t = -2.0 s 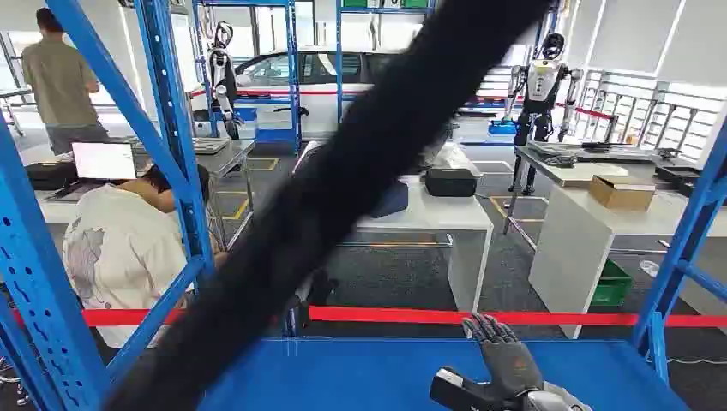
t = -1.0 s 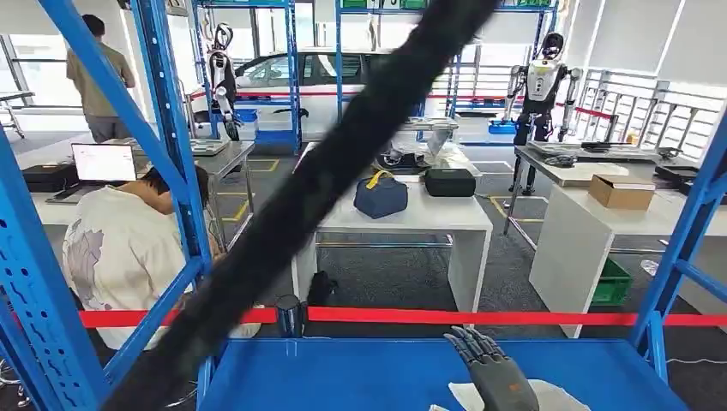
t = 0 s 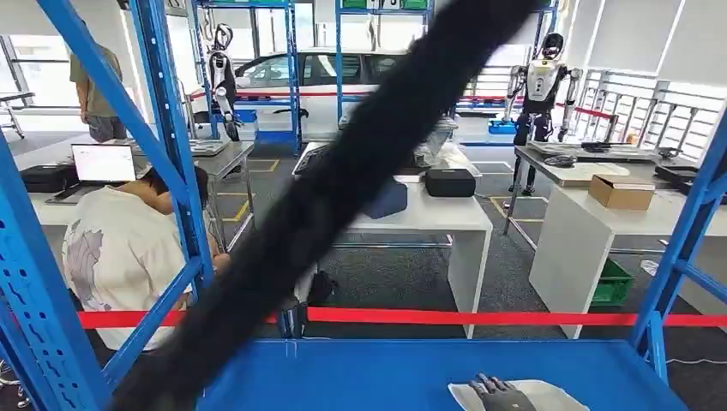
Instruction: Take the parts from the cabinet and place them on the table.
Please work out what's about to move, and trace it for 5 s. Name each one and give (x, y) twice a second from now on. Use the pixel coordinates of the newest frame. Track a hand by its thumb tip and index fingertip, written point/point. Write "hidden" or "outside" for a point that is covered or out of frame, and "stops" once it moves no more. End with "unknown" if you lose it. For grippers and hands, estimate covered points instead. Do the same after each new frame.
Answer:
white curved plastic part: (525, 403) (525, 403) (524, 404) (518, 402) (509, 372) (500, 343) (492, 333) (486, 332) (480, 323) (475, 315) (470, 314)
right robot hand: (477, 409)/(470, 384) (485, 409)/(483, 385) (488, 409)/(493, 399) (487, 404)/(496, 399) (480, 375)/(490, 365) (473, 346)/(483, 330) (465, 335)/(479, 319) (457, 336)/(476, 321) (452, 334)/(472, 316) (447, 327)/(466, 308) (443, 325)/(459, 307)

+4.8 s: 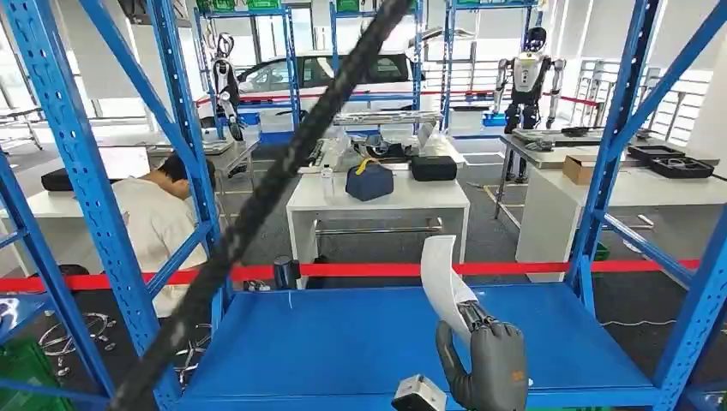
white curved plastic part: (470, 311) (469, 319) (477, 313) (487, 312) (501, 323) (498, 326) (500, 327) (502, 328) (506, 334) (511, 341) (505, 335)
right robot hand: (443, 322)/(460, 304) (443, 329)/(457, 312) (450, 324)/(465, 307) (459, 321)/(476, 304) (474, 330)/(488, 313) (471, 334)/(484, 317) (472, 335)/(485, 318) (475, 335)/(488, 319) (481, 343)/(494, 326) (487, 350)/(500, 333) (480, 344)/(491, 327)

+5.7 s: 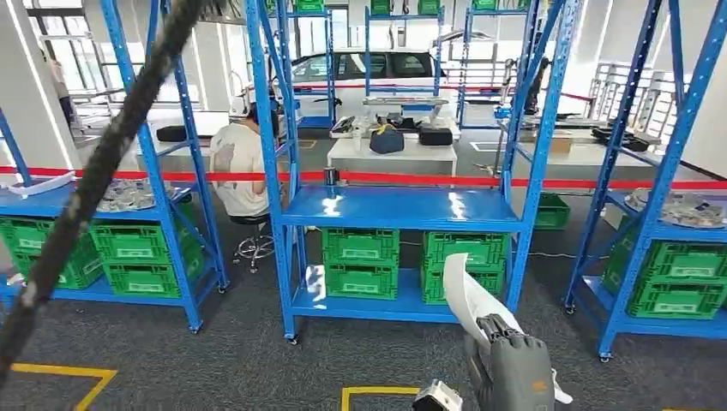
white curved plastic part: (498, 328) (495, 332) (495, 336) (495, 339) stops
right robot hand: (470, 336)/(479, 319) (466, 339)/(477, 322) (465, 344)/(476, 327) (466, 347)/(477, 331) (467, 351)/(477, 334) (468, 352)/(478, 334) (469, 351)/(479, 332) (470, 350)/(478, 332) (471, 355)/(480, 338) (473, 358)/(483, 340) (470, 354)/(479, 336)

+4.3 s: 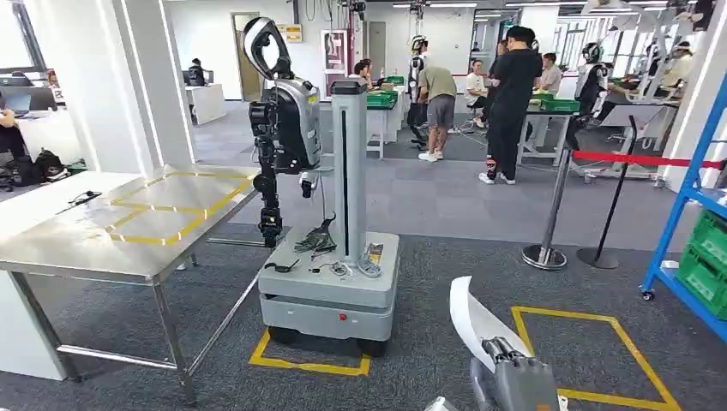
white curved plastic part: (500, 350) (497, 346) (495, 341) (492, 337) (489, 338) (486, 338) stops
white curved plastic part: hidden hidden hidden hidden hidden (115, 295) (197, 273) (253, 259) (269, 256) (275, 255) (278, 253)
right robot hand: (475, 360)/(485, 342) (471, 355)/(481, 338) (467, 351)/(477, 333) (463, 346)/(473, 329) (461, 346)/(469, 329) (458, 346)/(466, 328) stops

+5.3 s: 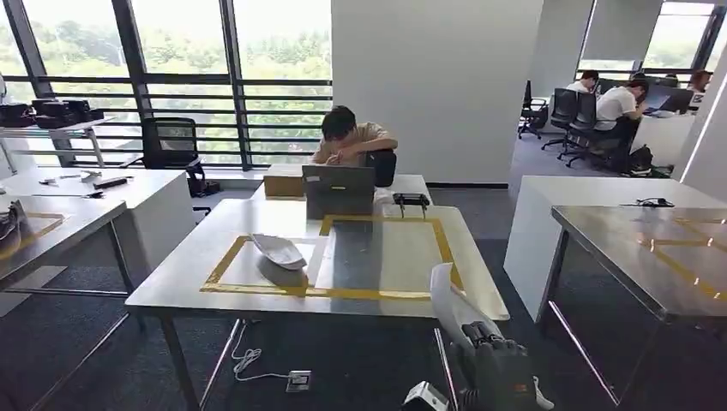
white curved plastic part: (483, 336) (481, 336) (479, 337) (484, 342) (480, 345) (481, 342) (481, 339) (441, 330) (392, 338) (353, 358) (349, 375)
white curved plastic part: (279, 252) (272, 257) (287, 259) (269, 292) (269, 324) (256, 338) (258, 342) (255, 349) (251, 359) (250, 369) (242, 363)
right robot hand: (454, 343)/(465, 326) (452, 343)/(463, 326) (451, 344)/(461, 327) (457, 349)/(465, 332) (457, 354)/(466, 337) (458, 350)/(467, 332) (456, 345)/(465, 327) (417, 337)/(424, 317) (373, 336)/(378, 314) (341, 341)/(344, 318) (359, 325)/(364, 289)

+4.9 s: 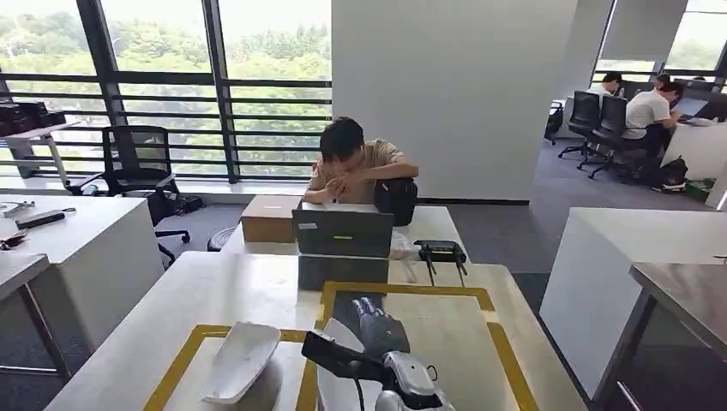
white curved plastic part: (349, 375) (350, 378) (332, 370) (330, 353) (332, 330) (328, 310) (328, 292) (336, 273) (332, 260) (333, 247) (335, 235)
white curved plastic part: (242, 362) (243, 368) (230, 364) (235, 349) (244, 328) (250, 308) (259, 289) (273, 269) (273, 256) (278, 243) (282, 231)
right robot hand: (350, 335)/(356, 301) (397, 286)/(397, 241) (462, 280)/(475, 216) (518, 295)/(538, 210) (592, 290)/(625, 235) (647, 276)/(694, 260) outside outside outside outside outside

